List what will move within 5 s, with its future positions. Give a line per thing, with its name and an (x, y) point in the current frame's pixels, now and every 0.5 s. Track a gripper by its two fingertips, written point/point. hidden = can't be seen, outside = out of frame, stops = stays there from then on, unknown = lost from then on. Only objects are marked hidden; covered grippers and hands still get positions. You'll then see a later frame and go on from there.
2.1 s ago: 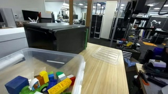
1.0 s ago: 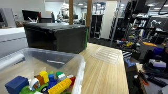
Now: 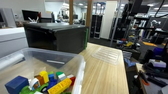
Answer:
black robot gripper: (126, 25)/(122, 22) (122, 27)/(119, 25) (115, 30)/(114, 28) (111, 34)/(110, 32) (108, 37)/(107, 35) (105, 40)/(105, 38) (102, 42)/(102, 40) (99, 42)/(100, 40) (96, 43)/(97, 41) (91, 44)/(94, 42) (89, 43)/(92, 41)

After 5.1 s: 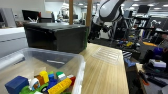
black robot gripper: (88, 43)/(92, 41) (88, 43)/(91, 41) (87, 43)/(91, 41) (86, 43)/(90, 41) (85, 43)/(89, 41) (84, 43)/(88, 41) (84, 43)/(87, 42) stops

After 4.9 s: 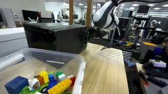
black robot gripper: (85, 43)/(86, 43) (85, 44)/(86, 43) (87, 48)/(87, 48) (87, 50)/(87, 49) (87, 50)/(87, 49) (87, 50)/(87, 49) (87, 50)/(87, 49) (87, 50)/(87, 49) (86, 49)/(88, 48) (86, 48)/(90, 46) (86, 48)/(90, 45)

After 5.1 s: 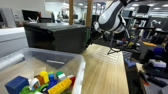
black robot gripper: (86, 48)/(90, 45) (85, 47)/(90, 44) (85, 47)/(89, 44) (84, 47)/(89, 44) (84, 47)/(88, 45) (84, 47)/(88, 45) (83, 46)/(88, 44) (84, 46)/(87, 44) stops

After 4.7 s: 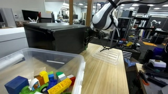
black robot gripper: (85, 45)/(86, 45) (85, 45)/(86, 45) (85, 46)/(87, 45) (87, 47)/(88, 46) (90, 48)/(91, 48) (93, 50)/(94, 50) (93, 52)/(94, 51) (93, 51)/(94, 50) (93, 49)/(94, 48) (93, 48)/(94, 47) (93, 47)/(94, 47)

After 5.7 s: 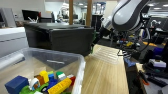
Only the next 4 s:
black microwave door with green handle: (72, 43) (72, 43) (72, 43) (73, 44) (75, 45) (76, 46) stops
black robot gripper: (92, 46)/(93, 45) (91, 43)/(92, 43) (91, 42)/(93, 41) (95, 41)/(96, 41) (100, 40)/(101, 40) (102, 36)/(103, 36) (105, 33)/(106, 32) (105, 30)/(106, 30) (105, 29)/(106, 29)

